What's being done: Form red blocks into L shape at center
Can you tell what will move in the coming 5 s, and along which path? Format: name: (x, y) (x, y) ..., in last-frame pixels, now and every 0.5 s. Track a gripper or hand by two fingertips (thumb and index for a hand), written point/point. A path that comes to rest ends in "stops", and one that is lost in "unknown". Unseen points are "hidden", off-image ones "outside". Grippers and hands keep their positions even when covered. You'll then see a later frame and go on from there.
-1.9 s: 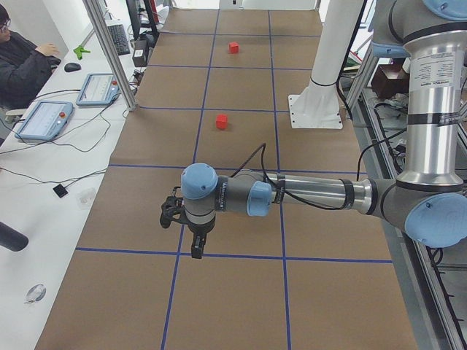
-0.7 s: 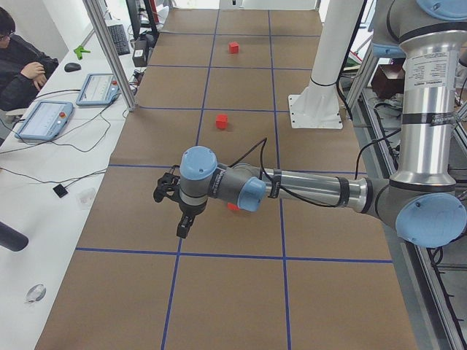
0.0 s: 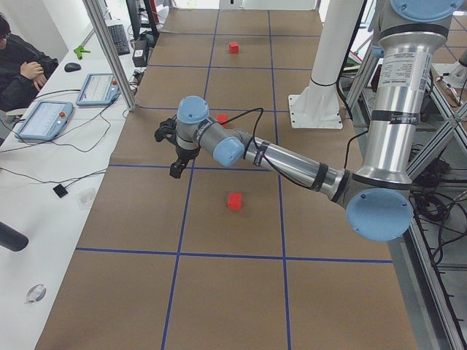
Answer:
hand on the left: (36, 63)/(43, 71) (36, 64)/(44, 71) (37, 65)/(44, 72) (36, 64)/(43, 71) (34, 62)/(40, 68) (32, 59)/(37, 64) (31, 59)/(37, 63) (32, 59)/(38, 64) stops
robot's left gripper: (178, 177)/(192, 160) (192, 146)/(199, 129) (212, 121)/(215, 107) (224, 113)/(227, 101) (222, 117)/(224, 105) (221, 121)/(224, 109) (221, 120)/(223, 109) (221, 122)/(223, 111) (220, 125)/(222, 114) (220, 126)/(222, 117) (219, 121)/(221, 114)

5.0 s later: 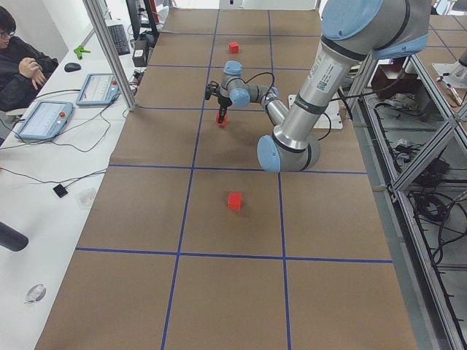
red cube: (221, 120) (218, 112) (214, 105) (212, 101) (212, 105) stops
green-handled reacher tool: (82, 50) (82, 50) (82, 50) (75, 45) (51, 31) (32, 22) (17, 19) (12, 18) stops
hand on the left: (33, 60)/(39, 66) (49, 56)/(56, 60) (66, 52)/(72, 55) (70, 46)/(76, 48) (50, 37)/(54, 39) (33, 31)/(36, 33) (18, 30)/(23, 29) (12, 30)/(18, 28) stops
hand on the right: (33, 77)/(36, 89) (27, 69)/(30, 81) (21, 62)/(24, 72) (16, 53)/(20, 61) (12, 41)/(18, 44) (11, 32)/(16, 30) (13, 26)/(13, 20) (15, 23)/(13, 15) stops
robot's left gripper: (220, 121)/(221, 115) (216, 108)/(217, 102) (212, 103)/(212, 97) (210, 107)/(210, 101) (211, 108)/(211, 102) (211, 109)/(212, 103) (211, 110)/(213, 101) (207, 103)/(209, 92) (202, 109)/(204, 96) (197, 122)/(199, 109) (195, 126)/(198, 113)
robot's right gripper: (233, 4)/outside (233, 4)/outside (233, 4)/outside (233, 4)/outside (233, 4)/outside (233, 4)/outside (233, 4)/outside (230, 1)/outside (227, 9)/(225, 5) (230, 26)/(226, 21) (231, 39)/(226, 34)

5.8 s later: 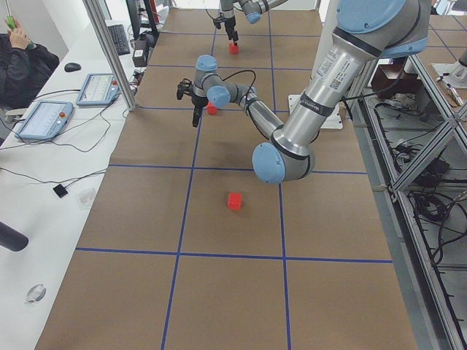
red cube: (233, 48) (233, 48) (233, 48) (228, 45) (228, 63) (228, 80) (227, 87) (227, 94) (226, 100) (225, 102) (223, 104)
green-handled reacher tool: (10, 20) (11, 20) (11, 20) (15, 20) (19, 21) (21, 22) (19, 22) (18, 23) (16, 23) (13, 22) (11, 21)
hand on the right: (15, 26)/(13, 18) (16, 27)/(14, 19) (18, 28)/(15, 20) (20, 29)/(19, 21) (22, 30)/(22, 22) (23, 31)/(24, 23) (22, 31)/(23, 24) (22, 31)/(22, 24) (21, 31)/(20, 24) (19, 29)/(17, 21) (17, 27)/(13, 19)
robot's left gripper: (195, 126)/(198, 113) (195, 126)/(198, 113) (195, 127)/(199, 113) (196, 127)/(199, 114) (198, 134)/(201, 121) (195, 145)/(199, 131) (193, 152)/(198, 138) (193, 154)/(198, 139) stops
robot's right gripper: (236, 45)/(231, 40) (239, 48)/(234, 43) (239, 48)/(236, 44) (232, 45)/(230, 42) (226, 60)/(225, 57) (234, 85)/(234, 82) (237, 101)/(237, 96) (233, 104)/(232, 99) (230, 105)/(229, 99) stops

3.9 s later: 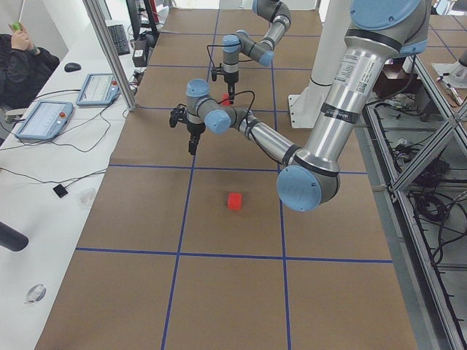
green-handled reacher tool: (17, 23) (14, 22) (11, 21) (10, 21) (10, 21) (10, 21) (10, 21) (18, 20) (22, 20) (26, 21) (29, 22)
hand on the right: (21, 31)/(21, 24) (19, 29)/(18, 22) (18, 27)/(14, 19) (18, 28)/(14, 21) (18, 30)/(15, 22) (18, 29)/(15, 22) (18, 29)/(15, 22) (18, 32)/(12, 27) stops
robot's left gripper: (193, 155)/(198, 141) (192, 157)/(197, 142) (192, 157)/(197, 142) (192, 157)/(196, 142) (192, 156)/(196, 141) (192, 156)/(196, 141) (191, 156)/(196, 142) (191, 156)/(196, 141) (195, 163)/(201, 147) (215, 194)/(221, 177) (225, 208)/(228, 189)
robot's right gripper: (230, 104)/(230, 99) (228, 108)/(227, 102) (227, 108)/(227, 102) (227, 108)/(226, 102) (226, 107)/(226, 102) (226, 108)/(226, 101) (226, 108)/(225, 100) (223, 105)/(222, 95) (211, 85)/(212, 76) (207, 68)/(208, 59) (209, 62)/(209, 54)

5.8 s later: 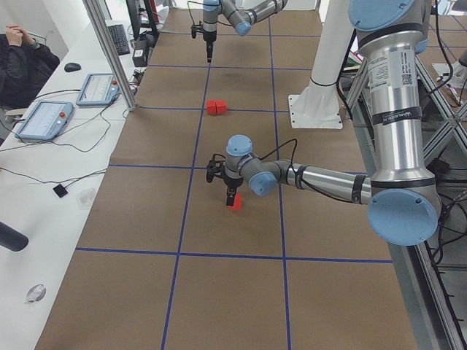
red cube: (234, 201) (234, 201) (234, 201) (234, 200) (232, 198) (227, 190) (216, 172) (208, 150) (204, 128) (207, 122) (210, 117)
robot's left gripper: (230, 204)/(232, 186) (232, 206)/(235, 189) (235, 208)/(238, 191) (235, 210)/(239, 193) (235, 205)/(237, 195) (229, 197)/(232, 187) (215, 175)/(217, 166) (209, 146)/(206, 137) (210, 131)/(202, 125) (211, 117)/(201, 115) (217, 117)/(207, 116)

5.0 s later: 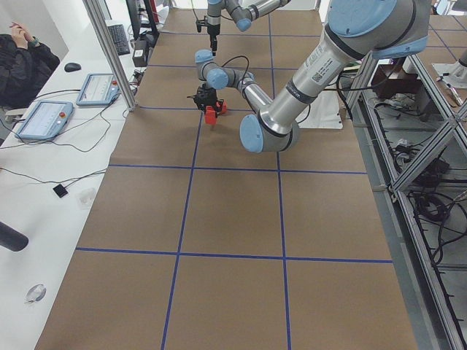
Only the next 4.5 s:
green-handled reacher tool: hidden hidden hidden hidden hidden (33, 19) (27, 11) (23, 12) hidden hidden
hand on the right: (19, 29)/(12, 23) (20, 28)/(14, 21) (20, 27)/(16, 20) (21, 25)/(18, 19) (22, 24)/(18, 17) (22, 23)/(18, 17) (22, 24)/(18, 18) (23, 26)/(19, 21) (25, 25)/(21, 19) (28, 24)/(24, 16)

